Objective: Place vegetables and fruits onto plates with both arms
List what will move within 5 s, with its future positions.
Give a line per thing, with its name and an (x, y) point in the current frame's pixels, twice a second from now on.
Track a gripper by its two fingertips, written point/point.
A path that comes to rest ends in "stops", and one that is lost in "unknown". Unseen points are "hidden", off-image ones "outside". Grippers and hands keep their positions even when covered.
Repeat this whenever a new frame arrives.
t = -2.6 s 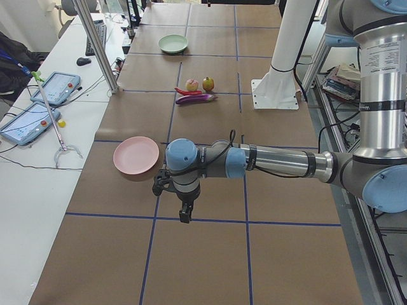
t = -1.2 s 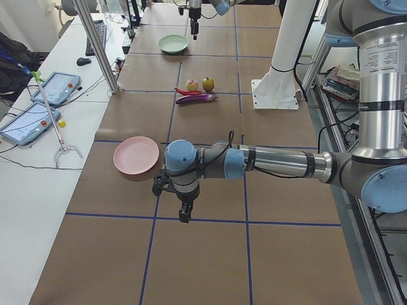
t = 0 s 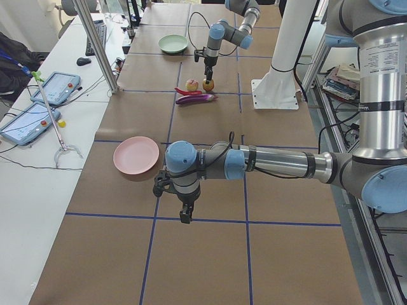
yellow-red pomegranate: (208, 84) (207, 77) (205, 71) (200, 63) (191, 55) (182, 46) (178, 42) stops
robot's right gripper: (206, 84)/(205, 76) (206, 88)/(205, 79) (206, 83)/(205, 77) (194, 59)/(193, 52) (177, 42)/(176, 35) (175, 44)/(173, 39) (177, 44)/(175, 37) (178, 57)/(178, 51) (189, 82)/(190, 75) (192, 87)/(192, 78) (193, 88)/(193, 79)

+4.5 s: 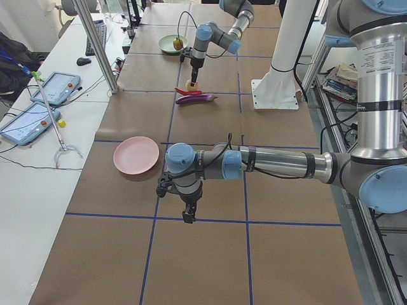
yellow-pink peach: (192, 85) (192, 85) (192, 85) (186, 78) (182, 63) (178, 48) (174, 33) (178, 36) (181, 39) stops
robot's left gripper: (193, 220)/(199, 198) (193, 221)/(199, 199) (193, 221)/(199, 199) (193, 221)/(199, 199) (193, 221)/(199, 199) (194, 221)/(199, 199) (194, 221)/(199, 199) (193, 220)/(199, 198) (190, 215)/(197, 194) (179, 195)/(188, 176) (169, 167)/(177, 149)
robot's right gripper: (192, 87)/(192, 78) (193, 88)/(193, 79) (193, 90)/(193, 81) (184, 77)/(185, 71) (173, 47)/(172, 41) (176, 30)/(173, 25) (176, 36)/(174, 31) (176, 37)/(173, 31) (176, 19)/(174, 14) (193, 8)/(192, 3) (203, 4)/outside

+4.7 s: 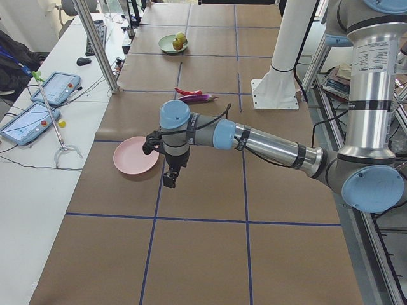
purple eggplant: (196, 98) (196, 98) (196, 98) (196, 99) (195, 99) (194, 99) (187, 100) (171, 106) (135, 149) (134, 157) (134, 158)
robot's left gripper: (173, 187)/(183, 168) (172, 153)/(178, 135) (189, 119)/(192, 105) (206, 103)/(206, 92) (209, 101)/(208, 91) (208, 101)/(207, 95) (200, 98)/(199, 94) (177, 112)/(176, 108) (151, 149)/(152, 145) (148, 157)/(151, 147) (159, 131)/(161, 118)
robot's right gripper: (200, 6)/(198, 1) (203, 3)/outside (204, 2)/outside stops

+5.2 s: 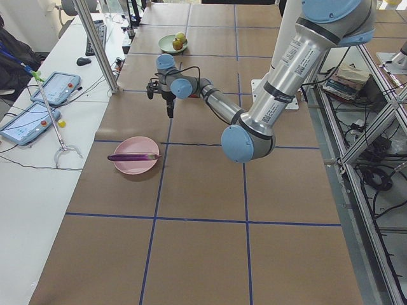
red chili pepper: (188, 93) (188, 93) (188, 93) (187, 93) (182, 92) (166, 111) (148, 133) (138, 148) (141, 150) stops
robot's left gripper: (172, 118)/(172, 106) (193, 101)/(192, 91) (199, 97)/(198, 89) (199, 97)/(199, 92) (196, 95)/(196, 92) (176, 113)/(175, 109) (154, 144)/(154, 140) (148, 151)/(150, 142) (140, 165)/(147, 149) (159, 202)/(166, 182) (179, 210)/(183, 187)

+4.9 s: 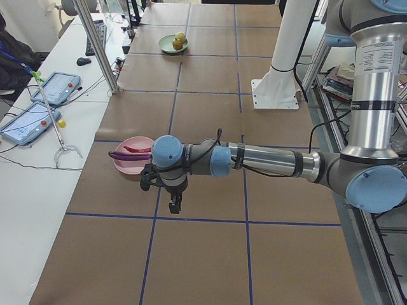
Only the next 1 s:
robot's left gripper: (177, 209)/(181, 186) (187, 214)/(189, 191) (195, 219)/(196, 196)

